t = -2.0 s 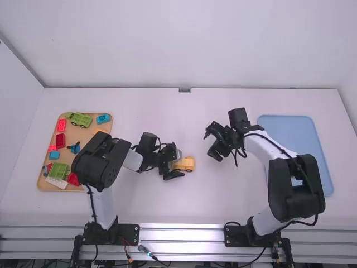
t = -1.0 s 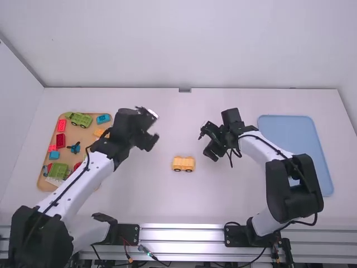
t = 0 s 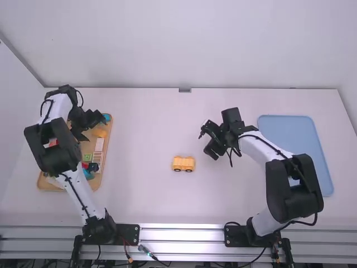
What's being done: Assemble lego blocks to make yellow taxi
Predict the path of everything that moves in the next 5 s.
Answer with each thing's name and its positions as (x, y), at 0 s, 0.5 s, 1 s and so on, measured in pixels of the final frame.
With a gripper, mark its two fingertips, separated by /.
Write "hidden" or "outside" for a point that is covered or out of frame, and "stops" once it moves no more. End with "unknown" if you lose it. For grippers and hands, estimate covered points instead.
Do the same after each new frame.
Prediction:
small yellow lego block: (100, 133) (100, 133) (100, 133) (100, 133) (107, 128) (131, 144) (149, 159) (151, 159) (153, 162) stops
robot's left gripper: (90, 139)/(106, 125) (91, 140)/(106, 126) (93, 136)/(103, 127) (98, 133)/(99, 131) (100, 129)/(102, 127) (137, 134)/(140, 136) (153, 156)/(153, 160) (155, 157)/(155, 161) (156, 159)/(156, 163) (157, 149)/(157, 169) (157, 148)/(155, 169)

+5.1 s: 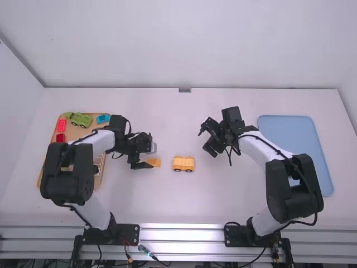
small yellow lego block: (153, 162) (153, 162) (153, 162) (156, 163) (159, 164) (159, 164) (159, 155) (167, 153) (171, 157) (174, 158) (175, 159)
robot's left gripper: (154, 145)/(153, 166) (150, 148)/(152, 169) (151, 154)/(152, 169) (153, 158)/(153, 166) (160, 161)/(160, 165) (160, 161)/(159, 165) (159, 152)/(160, 155) (167, 151)/(168, 156) (172, 155)/(172, 159) (174, 157)/(174, 161) (175, 155)/(176, 159)
robot's right gripper: (204, 148)/(215, 131) (194, 159)/(198, 138) (192, 171)/(194, 149) (190, 176)/(191, 155) (186, 174)/(186, 153) (183, 171)/(185, 152) (183, 167)/(183, 154) (183, 171)/(183, 152) (180, 167)/(180, 155) stops

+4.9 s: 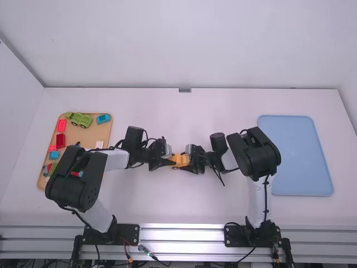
small yellow lego block: (175, 159) (176, 157) (180, 159) (181, 159) (185, 159) (180, 157) stops
robot's left gripper: (175, 157)/(175, 161) (177, 154)/(177, 159) (181, 156)/(181, 161) (183, 157)/(183, 161) (188, 157)/(188, 162) (178, 153)/(179, 157) (174, 150)/(175, 154) (180, 154)/(181, 158) stops

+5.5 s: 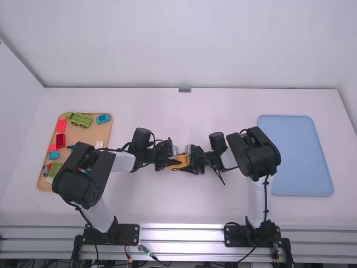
yellow toy car base with wheels: (180, 162) (180, 162) (181, 162) (182, 162) (182, 161) (181, 161) (181, 161) (186, 159) (215, 149) (244, 139) (269, 132)
small yellow lego block: (180, 159) (180, 159) (181, 158) (182, 158) (182, 158) (182, 158) (182, 158) (187, 156) (215, 146) (243, 136) (267, 130)
robot's left gripper: (179, 157)/(180, 161) (179, 157)/(180, 161) (181, 156)/(182, 160) (182, 156)/(183, 160) (182, 155)/(183, 160) (181, 156)/(182, 166) (181, 153)/(182, 164) (167, 139)/(171, 160) (151, 133)/(157, 153) (148, 128)/(156, 148) (148, 126)/(156, 146)
robot's right gripper: (180, 168)/(181, 156) (180, 168)/(181, 156) (181, 167)/(182, 155) (181, 167)/(182, 155) (181, 166)/(182, 154) (181, 167)/(182, 155) (181, 167)/(182, 155) (180, 169)/(182, 153) (180, 162)/(181, 153) (204, 143)/(210, 135) (275, 137)/(289, 138)

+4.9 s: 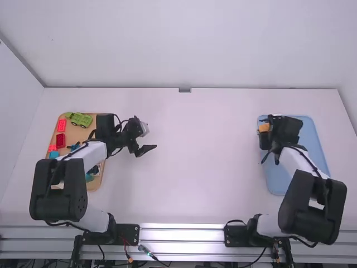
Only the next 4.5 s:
yellow toy car base with wheels: (267, 131) (275, 139) (282, 148) (288, 155) hidden (288, 155) stops
small yellow lego block: (266, 128) (275, 136) (283, 145) (291, 151) hidden (291, 151) stops
robot's left gripper: (148, 125)/(156, 145) (144, 123)/(155, 140) (137, 126)/(153, 136) (130, 121)/(152, 128) (113, 118)/(132, 120) (113, 139)/(124, 139) (118, 160)/(122, 160) (119, 159)/(119, 159) (116, 154)/(116, 154) (115, 153)/(115, 153)
robot's right gripper: (263, 135)/(276, 135) (283, 146)/(298, 151) (277, 148)/(300, 155) (265, 129)/(290, 132) (247, 121)/(267, 122) (248, 124)/(261, 124) (251, 149)/(254, 149) (249, 165)/(249, 165) (253, 157)/(253, 157) (256, 154)/(256, 154)

